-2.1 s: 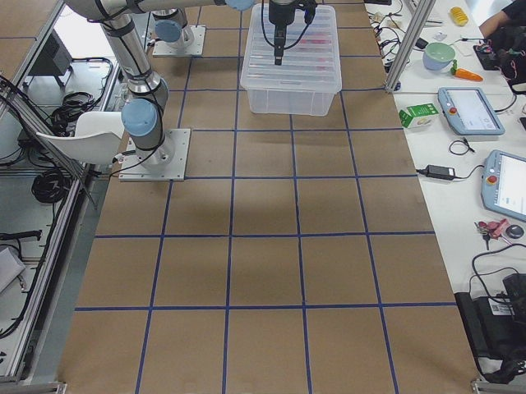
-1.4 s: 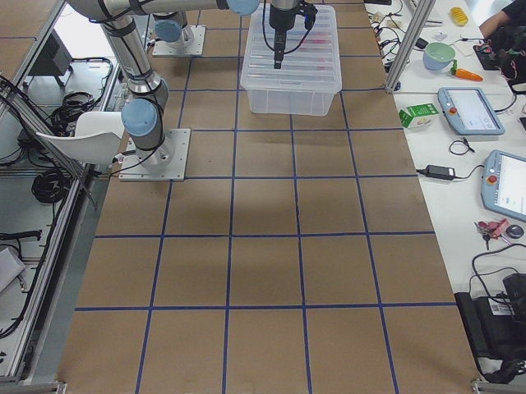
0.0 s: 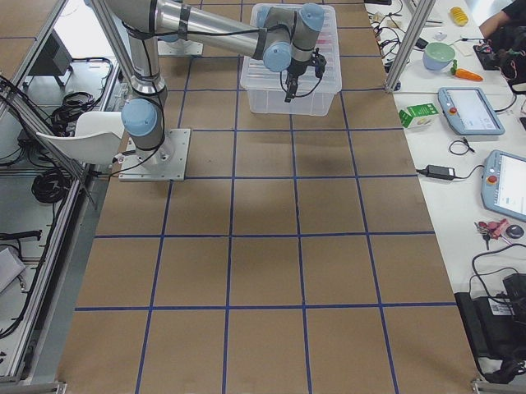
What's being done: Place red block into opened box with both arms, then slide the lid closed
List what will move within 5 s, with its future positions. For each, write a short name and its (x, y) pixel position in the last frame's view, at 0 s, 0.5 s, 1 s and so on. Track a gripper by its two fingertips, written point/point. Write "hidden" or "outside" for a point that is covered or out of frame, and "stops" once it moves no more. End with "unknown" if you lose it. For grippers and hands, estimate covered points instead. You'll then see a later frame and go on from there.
clear plastic box lid: (292, 47) (293, 49) (293, 51) (293, 55) (293, 59) (294, 63) (294, 67) (294, 71) (294, 73) (294, 76) (294, 78)
robot's right gripper: (287, 84)/(287, 101) (289, 89)/(288, 105) (290, 92)/(290, 108) (292, 97)/(292, 113) (294, 103)/(294, 119) (297, 107)/(298, 124) (299, 112)/(300, 129) (299, 118)/(301, 136) (300, 120)/(304, 137) (300, 122)/(304, 139) (300, 126)/(303, 144)

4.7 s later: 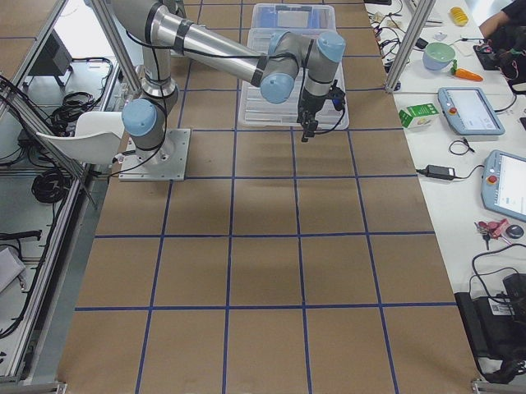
robot's left gripper: outside outside outside outside outside (286, 5)/(297, 10) (281, 13)/(292, 18) (280, 18)/(289, 23) (284, 20)/(288, 22) (290, 3)/(294, 5) outside
robot's right gripper: (300, 124)/(304, 141) (299, 125)/(303, 143) (301, 117)/(305, 135) (299, 99)/(303, 116) (298, 92)/(301, 110) (297, 93)/(300, 110) (295, 94)/(299, 111) (295, 93)/(298, 111) (296, 95)/(299, 113) stops

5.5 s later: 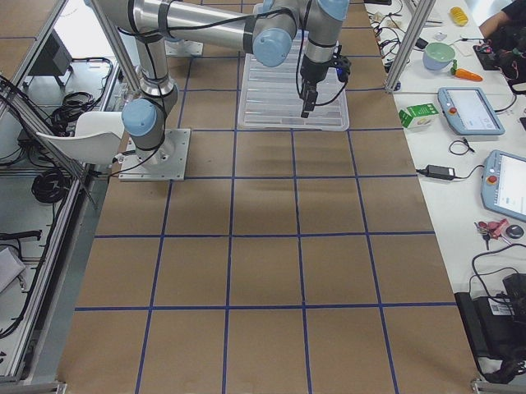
robot's left gripper: (286, 7)/(288, 10) (280, 24)/(281, 28) (281, 34)/(281, 38) (280, 41)/(281, 45) (281, 35)/(282, 43) (284, 18)/(285, 27) outside/(286, 4) outside outside stops
robot's right gripper: (303, 99)/(304, 117) (302, 100)/(304, 118) (301, 104)/(302, 122) (302, 105)/(304, 123) (304, 105)/(306, 123) (303, 107)/(304, 124) (294, 119)/(294, 137) (287, 127)/(285, 145) (284, 130)/(283, 148) (288, 130)/(287, 148) (292, 122)/(293, 139)

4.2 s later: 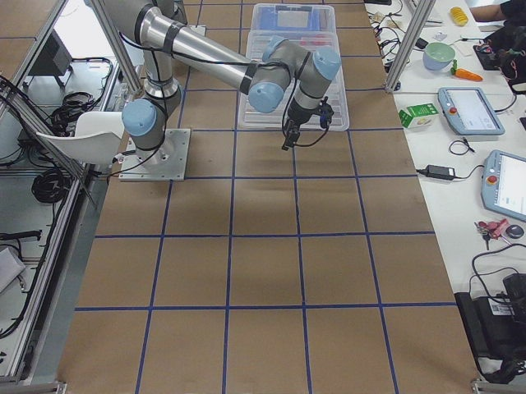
clear plastic box lid: (294, 79) (295, 73) (295, 67) (296, 62) (296, 57) (295, 53) (294, 50) stops
robot's right gripper: (286, 130)/(284, 149) (289, 128)/(288, 147) (293, 119)/(294, 136) (294, 110)/(297, 128) (295, 104)/(297, 121) (295, 100)/(298, 116) (295, 94)/(298, 110) (295, 90)/(297, 106) (295, 88)/(298, 104) (297, 89)/(299, 104) (298, 91)/(302, 106)

